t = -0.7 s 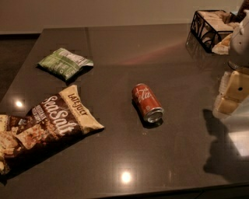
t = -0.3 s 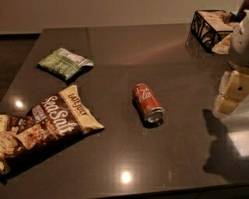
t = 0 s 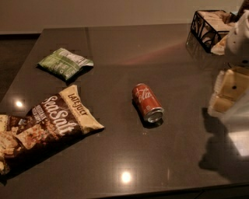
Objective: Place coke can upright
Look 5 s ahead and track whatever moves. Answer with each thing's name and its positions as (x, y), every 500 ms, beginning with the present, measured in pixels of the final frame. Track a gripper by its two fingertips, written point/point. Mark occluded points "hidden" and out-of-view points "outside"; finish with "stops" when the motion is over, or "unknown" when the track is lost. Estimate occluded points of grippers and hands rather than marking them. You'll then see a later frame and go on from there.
red coke can: (148, 103) (148, 103) (148, 103) (148, 103) (148, 103) (150, 102) (152, 100) (153, 96) (153, 87) (151, 79) (149, 76)
robot gripper: (212, 114)/(212, 52) (177, 107)/(189, 55) (149, 103)/(171, 60) (130, 103)/(161, 69) (121, 107)/(161, 78) (128, 104)/(159, 82) (135, 101)/(158, 87) (139, 96)/(156, 86) (139, 87)/(152, 76) (137, 79)/(148, 66) (137, 75)/(148, 60)

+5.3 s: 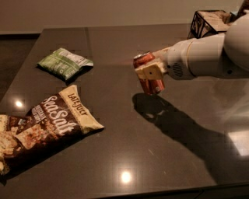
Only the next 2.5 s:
red coke can: (149, 73) (151, 72) (152, 75) (149, 79) (147, 80) (146, 80)
robot gripper: (137, 72)/(147, 57) (140, 72)/(151, 55) (143, 77)/(153, 58) (140, 82)/(151, 62) (139, 83)/(150, 63) (138, 83)/(150, 63)

